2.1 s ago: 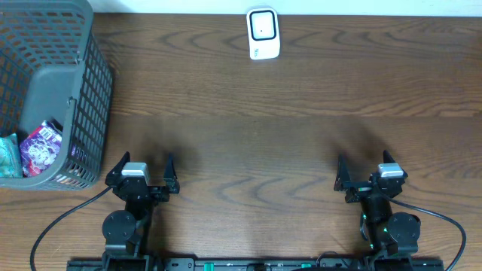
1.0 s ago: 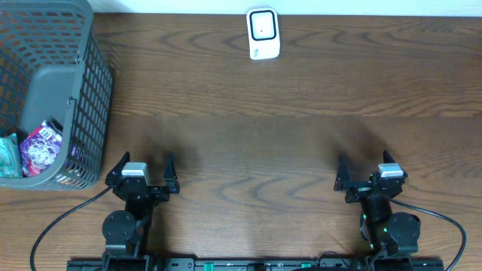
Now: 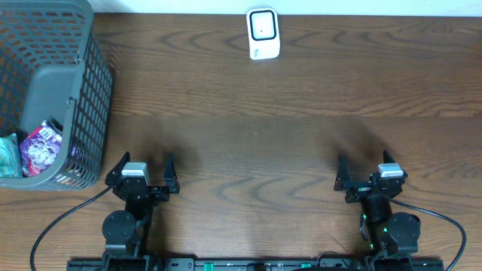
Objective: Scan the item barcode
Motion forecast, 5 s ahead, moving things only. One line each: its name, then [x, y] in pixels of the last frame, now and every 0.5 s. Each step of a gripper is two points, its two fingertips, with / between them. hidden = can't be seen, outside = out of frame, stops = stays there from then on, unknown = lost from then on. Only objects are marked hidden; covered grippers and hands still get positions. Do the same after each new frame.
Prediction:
left gripper: [127, 152]/[171, 154] [127, 152]/[171, 154] [127, 152]/[171, 154] [142, 151]/[181, 156] [139, 141]/[180, 154] [144, 120]/[173, 144] [163, 94]/[166, 128] [60, 29]/[75, 58] [14, 57]/[30, 71] [39, 92]/[53, 101] [41, 131]/[57, 142]

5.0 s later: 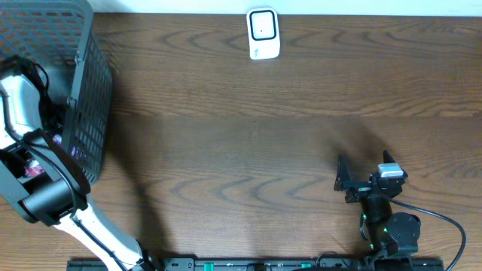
purple packet: [47, 149] [41, 111] [35, 72] [58, 46] [194, 66] [264, 88] [289, 110] [304, 123] stops
left gripper: [41, 131]/[57, 142] [33, 99]/[51, 114] [25, 67]/[44, 86] [47, 44]/[66, 66] [190, 58]/[197, 81] [245, 56]/[248, 81] [242, 45]/[243, 70] [178, 46]/[184, 68] [26, 66]/[42, 78] [33, 98]/[48, 108] [39, 130]/[54, 139]

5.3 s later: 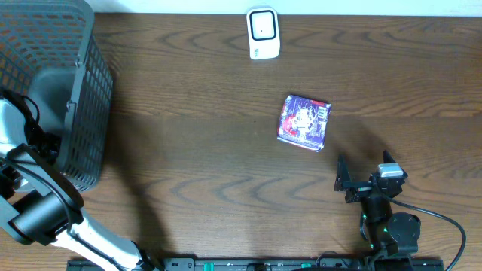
purple packet: [304, 123] [304, 123] [304, 123] [304, 123] [304, 123] [304, 123] [304, 123] [305, 120] [309, 108] stops
small orange packet: hidden [54, 148] [58, 115] [71, 65] [194, 88] [255, 127] [278, 153] [299, 148] [301, 127] [265, 90] [252, 108]
left gripper: [44, 149]/[57, 157] [48, 140]/[56, 153] [53, 107]/[61, 124] [67, 61]/[77, 82] [192, 79]/[193, 99] [250, 119]/[259, 128] [270, 147]/[288, 148] [290, 143]/[308, 143] [293, 125]/[310, 124] [258, 89]/[275, 89] [246, 108]/[264, 108]

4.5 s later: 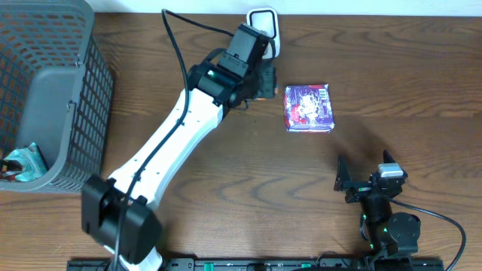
small orange packet: [265, 90] [252, 108] [250, 103] stops
left gripper: [258, 89]/[275, 89] [246, 108]/[264, 108] [242, 98]/[270, 98] [152, 86]/[175, 92] [62, 74]/[81, 87] [26, 74]/[43, 88] [25, 82]/[41, 95] [24, 87]/[40, 99] [25, 90]/[41, 102] [27, 92]/[42, 103] [29, 93]/[44, 103]

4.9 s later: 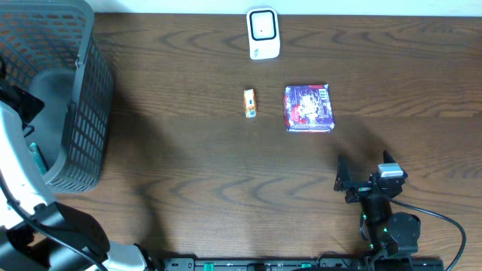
teal packet: [26, 163] [26, 163] [26, 163] hidden hidden hidden hidden hidden hidden hidden [48, 152]
left gripper: [29, 93]/[44, 104] [32, 91]/[47, 101] [32, 89]/[47, 99] [37, 99]/[51, 107] [41, 110]/[55, 116] [42, 121]/[57, 127] [43, 122]/[58, 127] [41, 123]/[56, 127] [37, 137]/[55, 139] [35, 144]/[51, 146] [47, 139]/[60, 144]

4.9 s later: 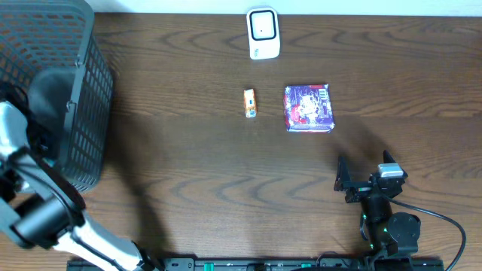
small orange packet: [250, 103] [250, 103] [250, 103] [250, 103] [242, 103] [230, 104] hidden hidden [232, 104] stops
teal packet: [34, 160] [105, 124] [175, 88] [235, 78] [252, 97] [246, 97] [259, 108] [263, 117] stops
left gripper: [33, 146]/[47, 149] [103, 113]/[112, 122] [173, 80]/[176, 95] [234, 69]/[235, 87] [251, 88]/[257, 99] [240, 96]/[254, 99] [250, 106]/[271, 106] [212, 76]/[228, 87] [131, 38]/[136, 62] [25, 90]/[41, 100] [38, 132]/[56, 135]

